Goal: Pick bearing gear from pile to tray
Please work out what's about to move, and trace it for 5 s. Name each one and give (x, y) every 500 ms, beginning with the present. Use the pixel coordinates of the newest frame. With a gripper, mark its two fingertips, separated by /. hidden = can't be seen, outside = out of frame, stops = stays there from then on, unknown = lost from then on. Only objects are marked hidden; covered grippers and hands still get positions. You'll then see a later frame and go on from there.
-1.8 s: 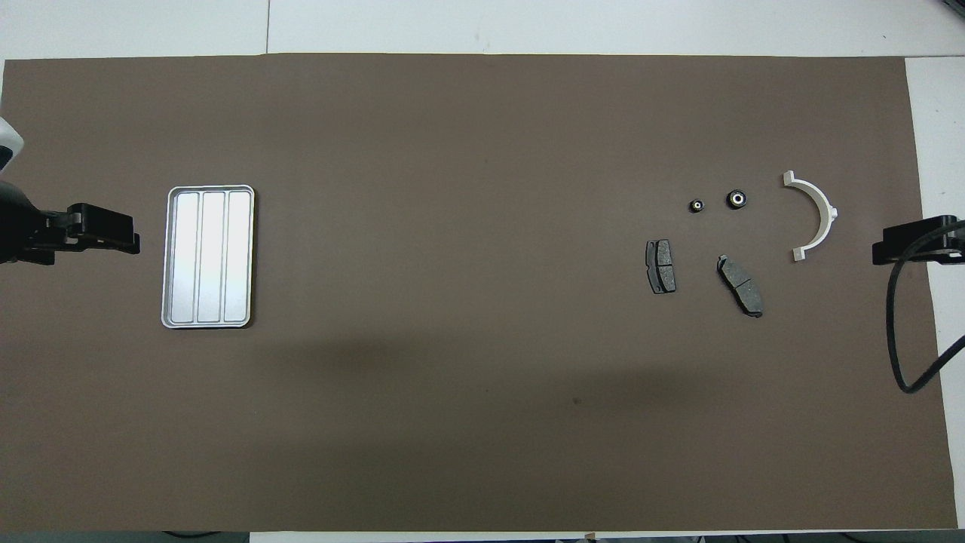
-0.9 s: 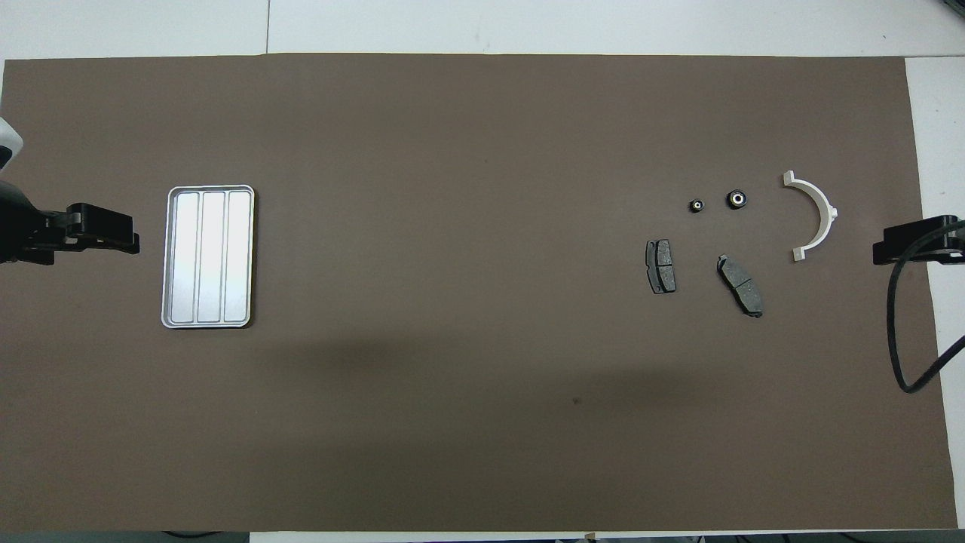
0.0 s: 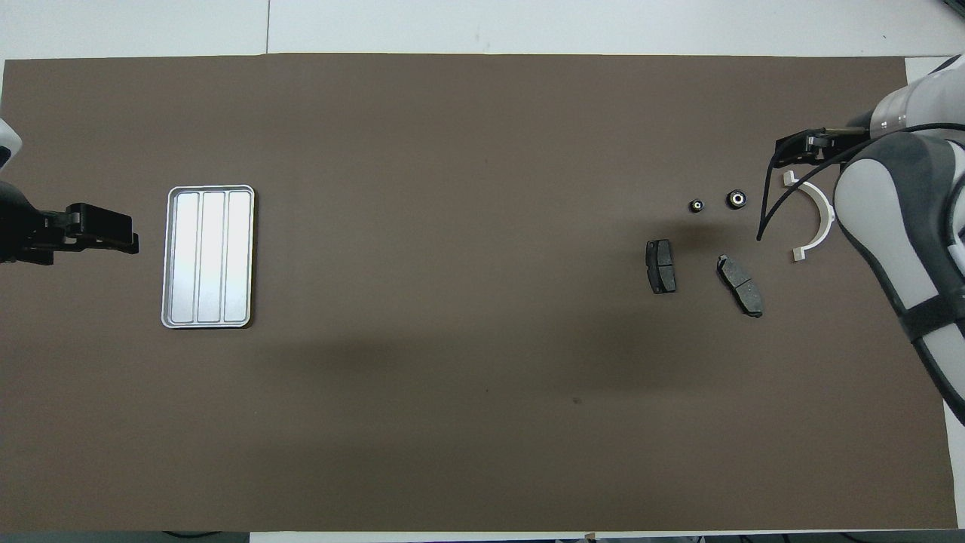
robot's left gripper: (129, 243)/(47, 254) (128, 244)/(46, 255) (129, 246)/(47, 258) (128, 249)/(47, 261) (131, 261)/(51, 273) (137, 264)/(58, 275) (133, 264)/(53, 277) (132, 263)/(52, 276) (137, 268)/(58, 280) (140, 268)/(60, 283) (144, 275)/(65, 290)
robot's right gripper: (844, 164)/(781, 160) (805, 165)/(749, 162) (784, 180)/(731, 181) (776, 196)/(725, 198) (773, 201)/(722, 203) (771, 203)/(721, 205) (769, 201)/(719, 203) (756, 199)/(733, 199) (757, 170)/(736, 170) (607, 211)/(583, 209) (534, 260)/(511, 257)

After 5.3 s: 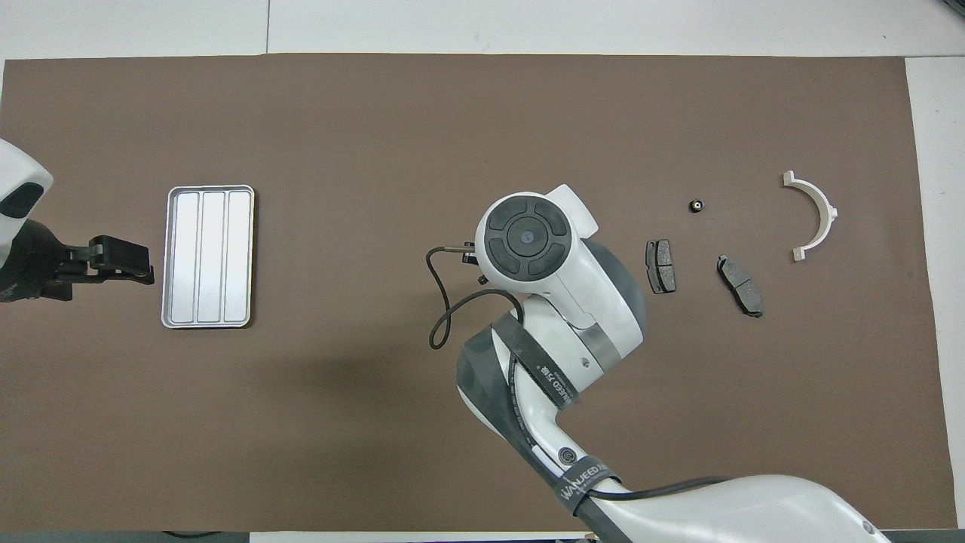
robot's left gripper: (145, 274)/(66, 290) (159, 273)/(83, 289) (183, 266)/(109, 285) (229, 262)/(158, 284) (231, 261)/(160, 283) (307, 249)/(243, 274) (428, 231)/(371, 260) (510, 228)/(461, 255) (533, 250)/(486, 273) (535, 251)/(492, 273) (531, 253)/(494, 273)
robot's right gripper: (527, 264)/(505, 261) (520, 265)/(500, 263) (523, 268)/(504, 265) (523, 268)/(504, 265) (540, 266)/(501, 259) (607, 222)/(554, 215) (705, 184)/(649, 184) (726, 181)/(675, 183) (732, 185)/(682, 188) (727, 194)/(678, 198) (732, 197)/(684, 201)

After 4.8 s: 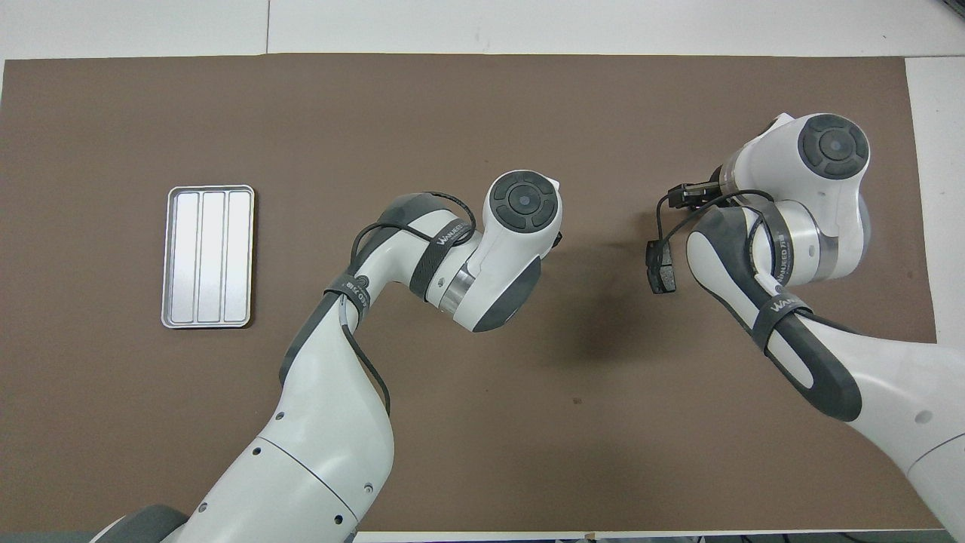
larger black bearing gear: hidden hidden hidden hidden hidden hidden (277, 246) (229, 264) (218, 279) stops
robot's left gripper: (532, 252)/(494, 272) (530, 255)/(495, 273) (528, 257)/(499, 273) (520, 263)/(504, 273) (493, 238)/(476, 250) (376, 235)/(356, 245) (278, 247)/(257, 253) (227, 261)/(207, 265) (217, 278)/(197, 283) (218, 274)/(198, 279) (223, 281)/(204, 285)
robot's right gripper: (730, 197)/(681, 201) (730, 199)/(683, 203) (728, 201)/(681, 205) (722, 205)/(681, 209) (704, 204)/(691, 205) (707, 163)/(692, 164) (588, 191)/(573, 188) (506, 252)/(492, 249) (504, 270)/(491, 266) (504, 273)/(492, 270) (522, 268)/(488, 259)

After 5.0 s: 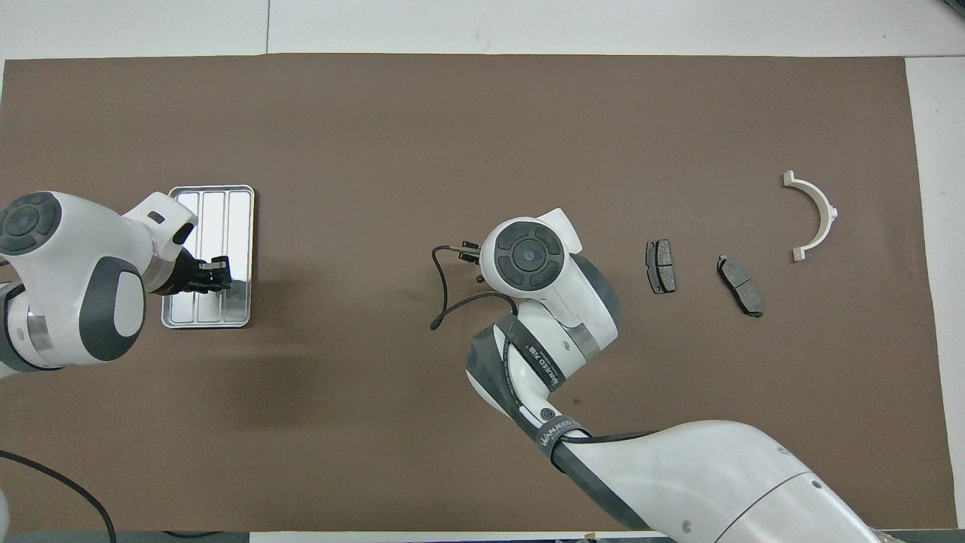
robot's left gripper: (223, 281)/(204, 285) (227, 285)/(208, 289) (227, 283)/(200, 289) (218, 261)/(189, 267) (325, 257)/(296, 266) (466, 238)/(440, 251) (505, 253)/(475, 268) (508, 256)/(479, 271) stops
robot's right gripper: (524, 267)/(488, 257) (603, 193)/(549, 183) (744, 130)/(685, 140) (846, 157)/(773, 165) (913, 223)/(825, 229) (926, 246)/(837, 250) (921, 235)/(833, 238) (909, 238)/(824, 240) (889, 254)/(808, 256) (900, 256)/(819, 256) (909, 256)/(828, 255)

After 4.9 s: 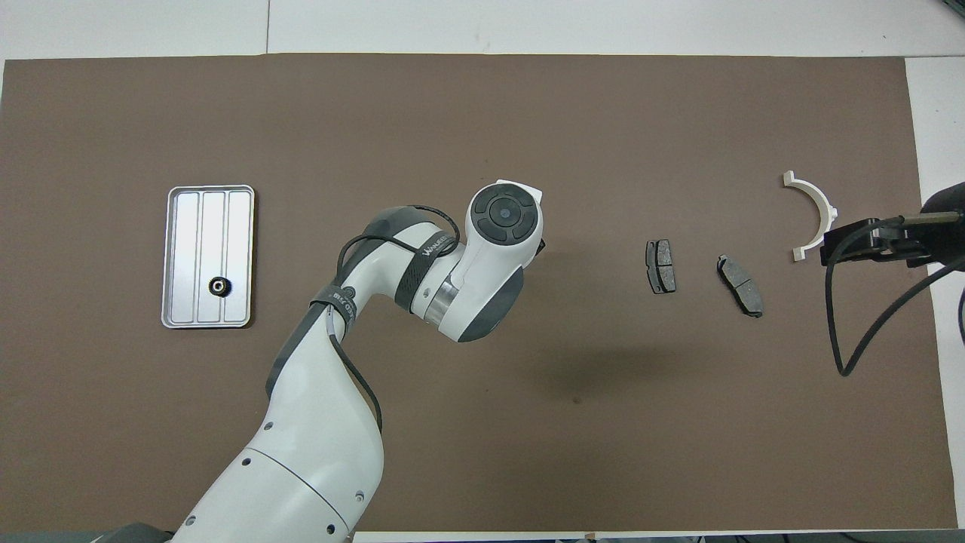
robot's left gripper: (513, 261)/(485, 276) (507, 263)/(488, 273) (502, 263)/(491, 270) (483, 255)/(471, 261) (373, 208)/(360, 214) (242, 194)/(228, 196) (222, 220)/(208, 222) (208, 227)/(195, 229) (216, 229)/(190, 234) (203, 207)/(147, 216) (135, 230)/(68, 244)

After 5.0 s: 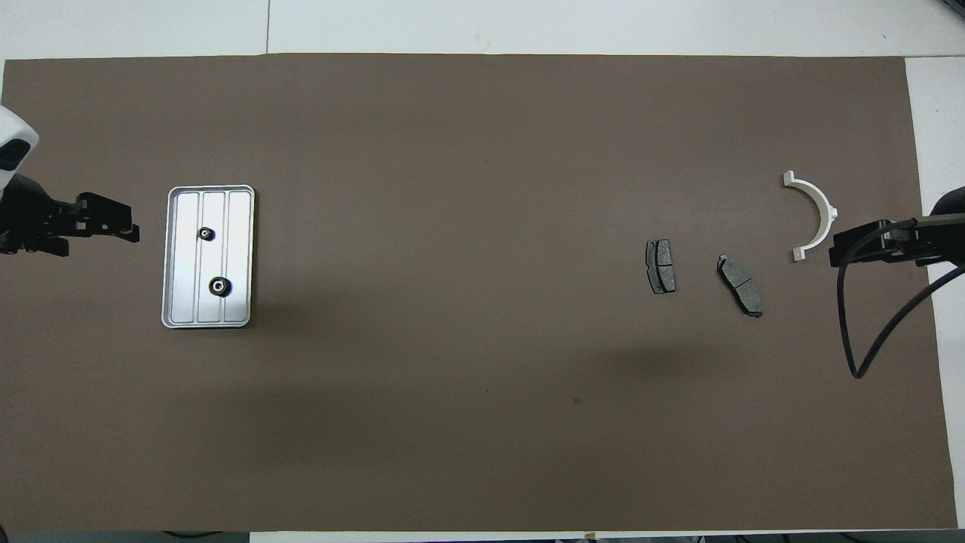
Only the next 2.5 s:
robot's left gripper: (131, 232)/(63, 246) (90, 263)/(14, 278) (101, 252)/(25, 264) (114, 248)/(36, 256) stops

